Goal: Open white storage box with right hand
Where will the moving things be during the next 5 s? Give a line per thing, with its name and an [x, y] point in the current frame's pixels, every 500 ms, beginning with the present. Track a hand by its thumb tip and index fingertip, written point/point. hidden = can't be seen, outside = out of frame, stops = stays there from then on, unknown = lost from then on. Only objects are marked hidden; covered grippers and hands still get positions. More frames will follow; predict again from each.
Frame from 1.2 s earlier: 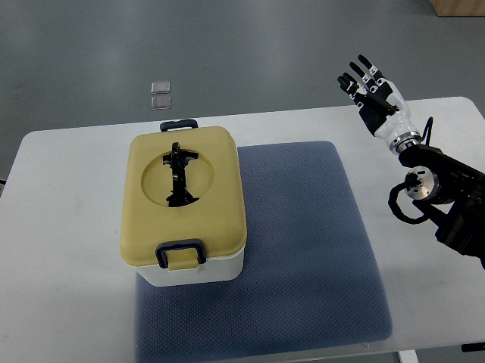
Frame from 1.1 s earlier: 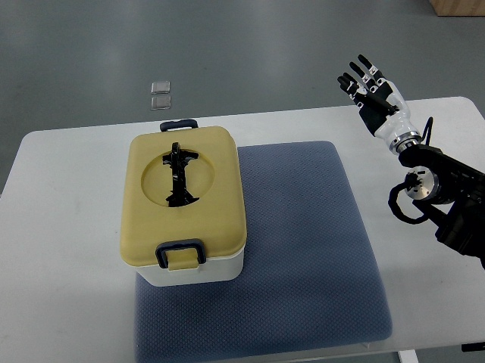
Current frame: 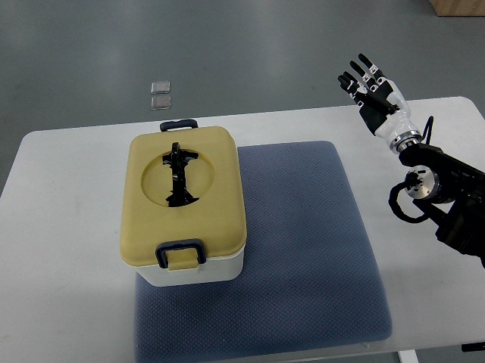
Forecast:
yellow box lid with black handle: [183, 194] [183, 194] [183, 194] [183, 194] [183, 194] [183, 194] [188, 184] [220, 139] [252, 94] [311, 110] [318, 148]
white and black robot hand: [357, 96]/[340, 77] [316, 67]/[319, 52] [247, 90]/[215, 56] [193, 146]/[113, 113] [194, 179]/[121, 179] [195, 177]/[152, 184] [194, 167]/[173, 176] [229, 119]/[206, 125] [263, 72]/[239, 74] [323, 93]/[301, 92] [332, 133]/[312, 132]

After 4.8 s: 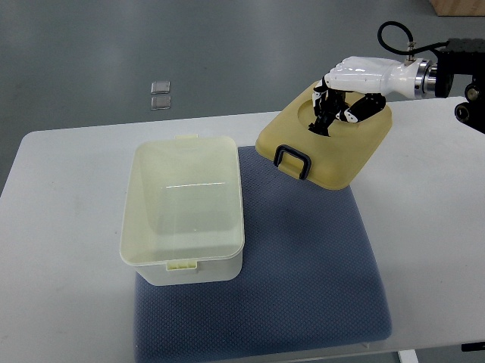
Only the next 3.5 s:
yellow box lid with black handle: [325, 132] [308, 173] [305, 188] stops
white and black robot hand: [339, 116]/[318, 115] [321, 158]/[302, 157] [317, 176]/[298, 173] [304, 157]/[290, 132] [291, 137]/[281, 91] [298, 120]/[287, 74] [317, 106]/[303, 75] [336, 91]/[318, 75]

